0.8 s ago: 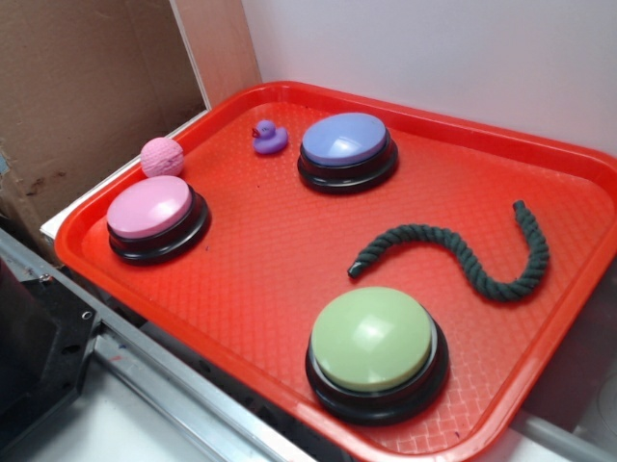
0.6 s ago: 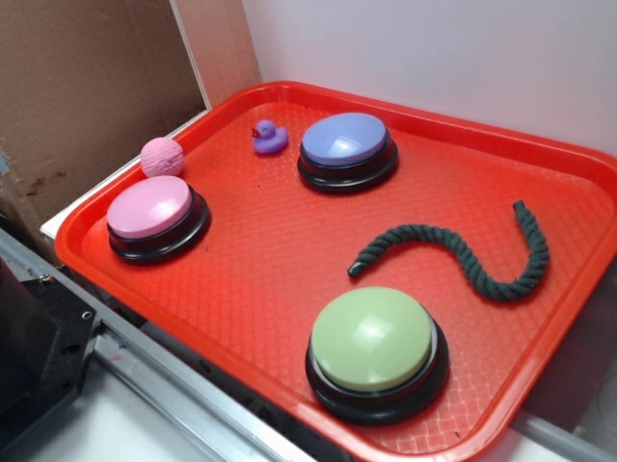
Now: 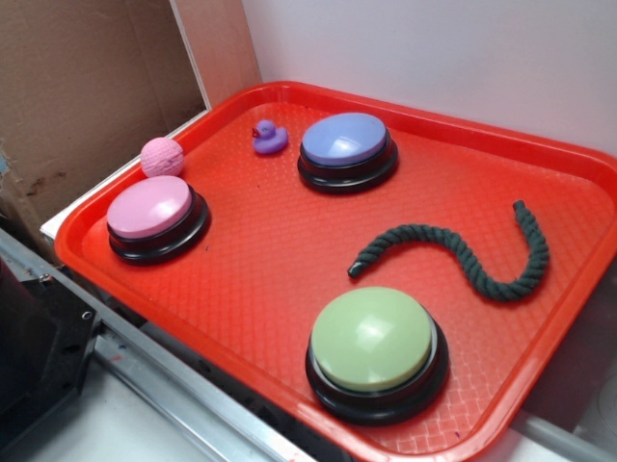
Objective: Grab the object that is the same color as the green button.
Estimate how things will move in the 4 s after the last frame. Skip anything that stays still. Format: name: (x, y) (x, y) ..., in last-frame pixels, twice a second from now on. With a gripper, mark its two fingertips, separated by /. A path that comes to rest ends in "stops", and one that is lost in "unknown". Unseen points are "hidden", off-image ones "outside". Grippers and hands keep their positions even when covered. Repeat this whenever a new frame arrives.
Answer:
dark green rope: (469, 260) (469, 260) (469, 260) (469, 260) (469, 260) (469, 260) (469, 260) (462, 254) (437, 254)
robot's right gripper: outside (253, 20)/(294, 56) (313, 58)/(322, 116) (358, 154)/(345, 206) (405, 202)/(389, 246) (432, 220)/(407, 268) (431, 217)/(407, 266) (414, 224)/(403, 253) (365, 207)/(362, 223)

